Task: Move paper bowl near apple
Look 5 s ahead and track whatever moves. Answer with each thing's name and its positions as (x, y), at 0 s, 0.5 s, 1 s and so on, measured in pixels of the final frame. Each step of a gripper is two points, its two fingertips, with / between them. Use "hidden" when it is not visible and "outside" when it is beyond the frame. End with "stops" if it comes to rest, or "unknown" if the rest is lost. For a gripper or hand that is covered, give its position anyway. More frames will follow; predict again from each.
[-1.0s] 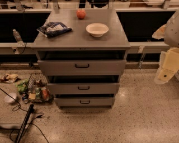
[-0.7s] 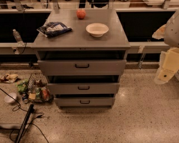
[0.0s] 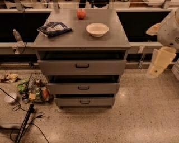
robot gripper: (147, 32)/(150, 77) (142, 21)/(140, 64) (139, 10)/(132, 52) (137, 3)/(127, 43) (135, 0)/(126, 40) (133, 1)/(126, 38) (132, 3)/(125, 36) (128, 5)/(124, 36) (122, 12)/(121, 34) (117, 13)/(117, 37) (110, 16)/(111, 37)

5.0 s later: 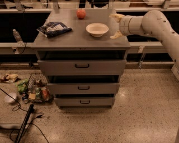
white paper bowl: (97, 30) (97, 30) (97, 30) (95, 27) (91, 21) (90, 15) (88, 14) (89, 16) (88, 18) (86, 19) (85, 22)
robot gripper: (110, 16)/(111, 37) (104, 19)/(106, 38) (100, 22)/(102, 37) (97, 28)/(98, 35) (94, 25)/(95, 29) (92, 19)/(93, 24) (90, 17)/(91, 22) (90, 19)/(91, 23) (88, 20)/(89, 24) (86, 16)/(88, 26) (84, 6)/(88, 31)

